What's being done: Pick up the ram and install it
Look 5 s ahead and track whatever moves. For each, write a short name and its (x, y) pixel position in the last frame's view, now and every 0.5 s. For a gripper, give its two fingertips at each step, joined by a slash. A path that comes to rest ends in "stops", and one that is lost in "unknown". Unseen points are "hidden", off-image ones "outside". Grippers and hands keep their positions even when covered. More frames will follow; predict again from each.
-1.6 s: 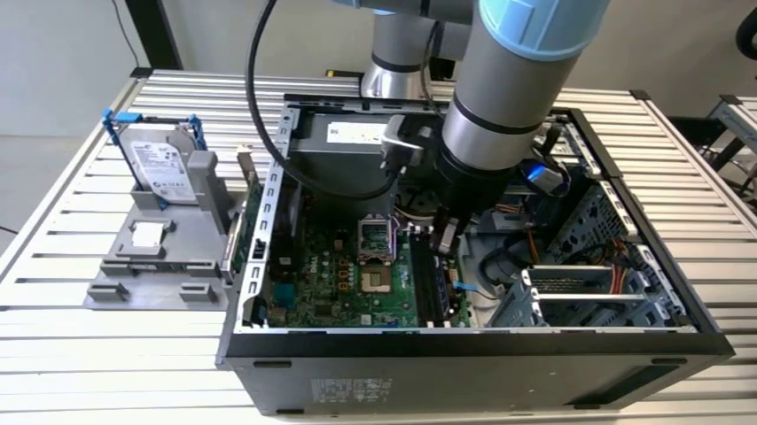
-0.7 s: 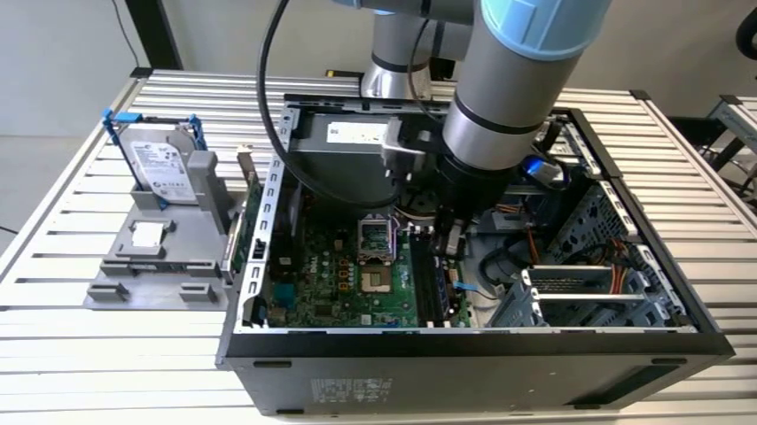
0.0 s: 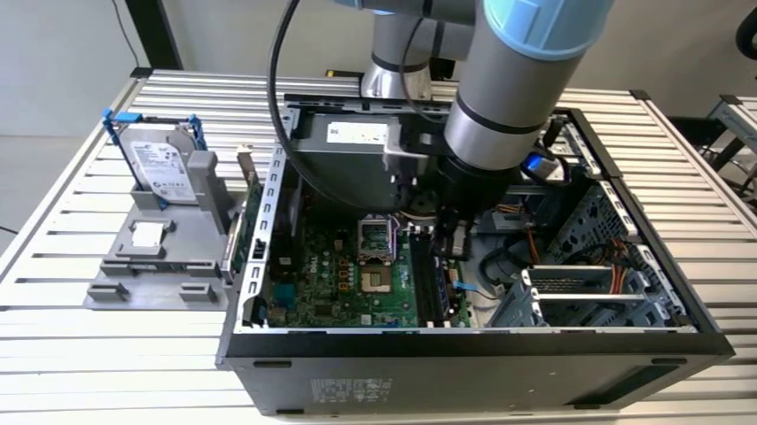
gripper: (437, 253)/(437, 253) (439, 253)/(439, 253) (441, 253)/(441, 253) (443, 253)/(443, 253) (445, 254)/(445, 254) (446, 256)/(446, 256) (443, 260)/(443, 260) (442, 264)/(442, 264) (442, 265)/(442, 265) (440, 268)/(440, 268) (443, 260)/(443, 260)

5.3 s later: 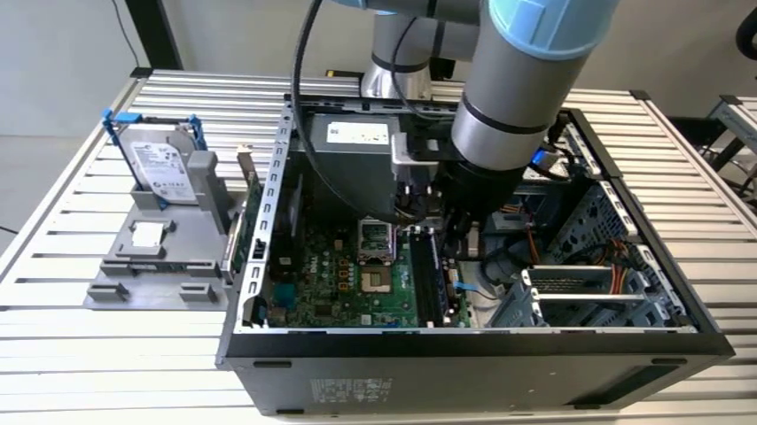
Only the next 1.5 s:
gripper: (445, 254)/(445, 254) (449, 243)/(449, 243) (453, 231)/(453, 231) (456, 225)/(456, 225)

